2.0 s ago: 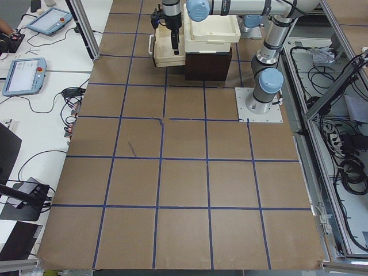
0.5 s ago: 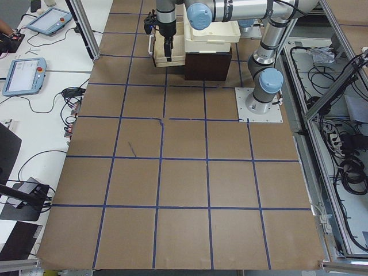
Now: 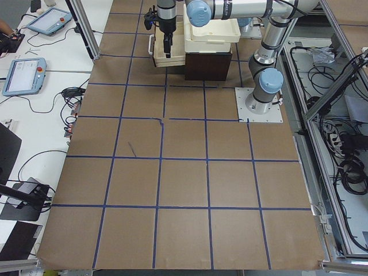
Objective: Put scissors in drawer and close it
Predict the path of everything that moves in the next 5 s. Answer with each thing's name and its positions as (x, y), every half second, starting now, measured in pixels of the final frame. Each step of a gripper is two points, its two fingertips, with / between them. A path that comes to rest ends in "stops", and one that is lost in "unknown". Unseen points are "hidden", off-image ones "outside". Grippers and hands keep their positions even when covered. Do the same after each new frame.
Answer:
robot's right gripper: outside outside outside (171, 3)/(160, 3) (171, 5)/(161, 5) (170, 6)/(162, 6) (168, 6)/(164, 6) (166, 1)/(162, 1) outside outside (156, 0)/outside

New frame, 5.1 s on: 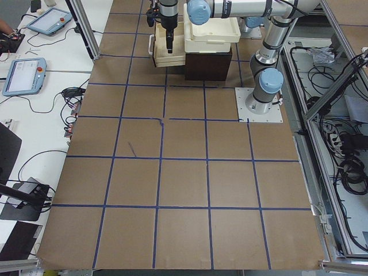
orange-handled scissors: hidden (159, 26) (161, 35) (162, 40) (163, 43) (164, 45) (165, 47) stops
robot's left gripper: (170, 53)/(171, 41) (170, 53)/(171, 41) (170, 53)/(171, 41) (170, 54)/(171, 42) (170, 54)/(171, 42) (171, 54)/(171, 42) (171, 55)/(171, 43) (171, 55)/(171, 43) (168, 54)/(169, 42) (165, 53)/(165, 40) (154, 56)/(155, 44)
robot's right gripper: (157, 5)/(152, 4) (165, 23)/(160, 22) (168, 35)/(163, 34) (170, 40)/(165, 40) (170, 42)/(166, 42) (170, 44)/(165, 44) (170, 45)/(166, 45) (174, 45)/(165, 45) (169, 31)/(156, 29) (167, 0)/outside outside

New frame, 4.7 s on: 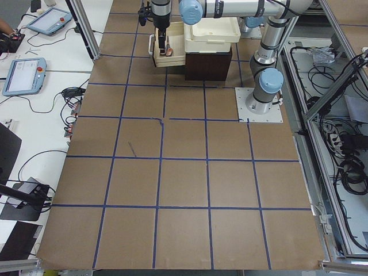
orange-handled scissors: (167, 49) (167, 49) (167, 49) (167, 49) (167, 49) (168, 49) (170, 49) (172, 48) (174, 48) (177, 47) (181, 46)
wooden drawer with white handle: (170, 45) (170, 45) (170, 45) (170, 45) (170, 45) (171, 45) (173, 45) (175, 45) (178, 44) (182, 44) (185, 43)
robot's left gripper: (161, 54)/(162, 41) (146, 57)/(148, 44) (135, 67)/(137, 53) (141, 70)/(141, 57) (149, 69)/(148, 56) (152, 68)/(151, 56) (155, 68)/(154, 56) (158, 65)/(157, 53) (162, 61)/(160, 49) (166, 59)/(164, 46) (171, 57)/(169, 45)

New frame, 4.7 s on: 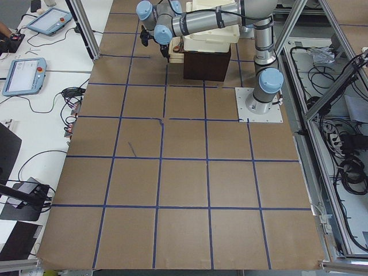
wooden drawer with white handle: (184, 43) (186, 43) (189, 43) (191, 43) (193, 43) (194, 44) stops
robot's left gripper: (168, 57)/(166, 45) (172, 57)/(171, 45) (175, 57)/(174, 45) (175, 58)/(174, 46) (176, 59)/(174, 48) (179, 59)/(177, 48) (180, 59)/(179, 48) (180, 58)/(179, 47) (170, 56)/(169, 44) (164, 58)/(163, 47) (160, 60)/(160, 50)

